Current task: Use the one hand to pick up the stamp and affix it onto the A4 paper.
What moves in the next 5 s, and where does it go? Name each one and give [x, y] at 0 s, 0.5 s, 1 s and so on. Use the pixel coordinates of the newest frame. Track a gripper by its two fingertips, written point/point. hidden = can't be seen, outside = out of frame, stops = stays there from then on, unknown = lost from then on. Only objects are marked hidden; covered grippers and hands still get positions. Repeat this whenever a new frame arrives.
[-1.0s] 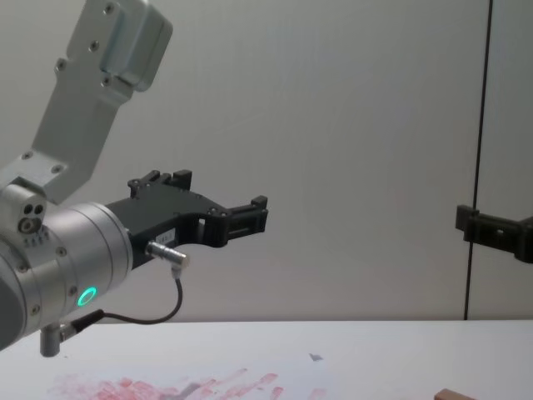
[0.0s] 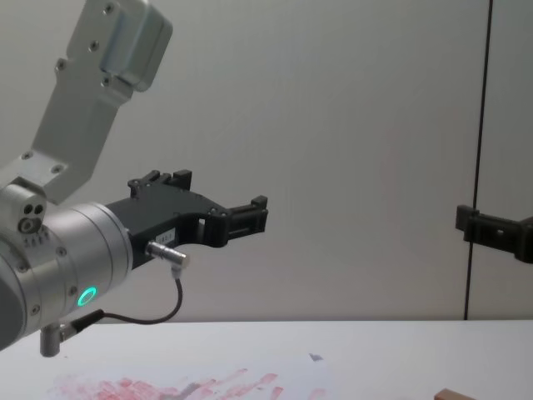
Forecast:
wooden stamp: [454, 398] [454, 398] [454, 398] [454, 398] [454, 398] [454, 398] [454, 398] [461, 396] [444, 377] [376, 317] [309, 325]
robot's right gripper: [454, 221]/[528, 208] [460, 221]/[531, 208] [483, 253]/outside [474, 334]/outside [455, 383]/[521, 352] outside/[497, 378] outside/[484, 397] outside [429, 393]/[443, 385] [349, 313]/[363, 307] [286, 331]/[300, 324]

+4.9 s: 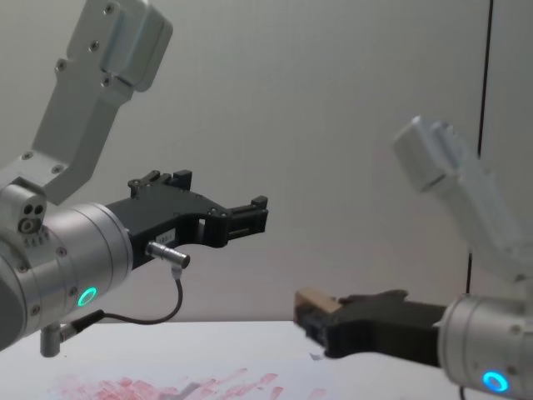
wooden stamp: [316, 311] [281, 379] [263, 398] [282, 394] [295, 327] [382, 323] [429, 349] [432, 372] [432, 389] [431, 394] [431, 394]
white paper with red marks: [188, 382] [188, 382] [187, 381] [206, 378] stops
robot's right gripper: [295, 320]/[310, 314] [264, 393]/[278, 384] outside outside [276, 339]/[291, 333] [364, 331]/[379, 327] [414, 358]/[429, 352] [418, 384]/[433, 378] outside/[432, 396] outside/[445, 395] outside/[453, 393]

